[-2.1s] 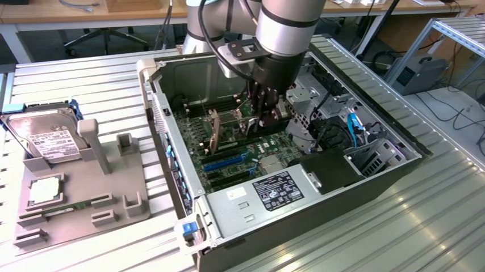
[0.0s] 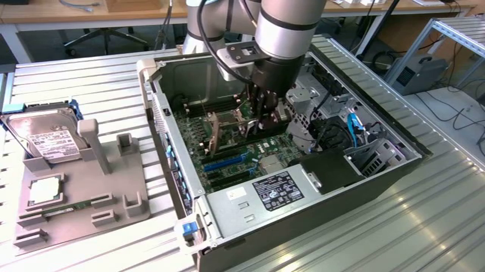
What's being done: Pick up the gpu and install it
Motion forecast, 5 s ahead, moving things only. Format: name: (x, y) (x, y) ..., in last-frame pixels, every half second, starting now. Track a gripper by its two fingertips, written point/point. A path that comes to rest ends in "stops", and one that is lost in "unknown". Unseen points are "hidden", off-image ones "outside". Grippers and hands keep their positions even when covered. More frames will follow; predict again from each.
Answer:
graphics card: (252, 128) (252, 129) (251, 130) (250, 132) (249, 133) (249, 133) (248, 134) (246, 134) (245, 135) stops
gripper: (255, 125)/(258, 132) (254, 125)/(258, 132) (254, 126)/(258, 132) (252, 128)/(256, 134) (251, 130)/(255, 136) (251, 130)/(254, 137) (250, 131)/(253, 137) (248, 131)/(252, 138) (246, 132)/(250, 138) stops

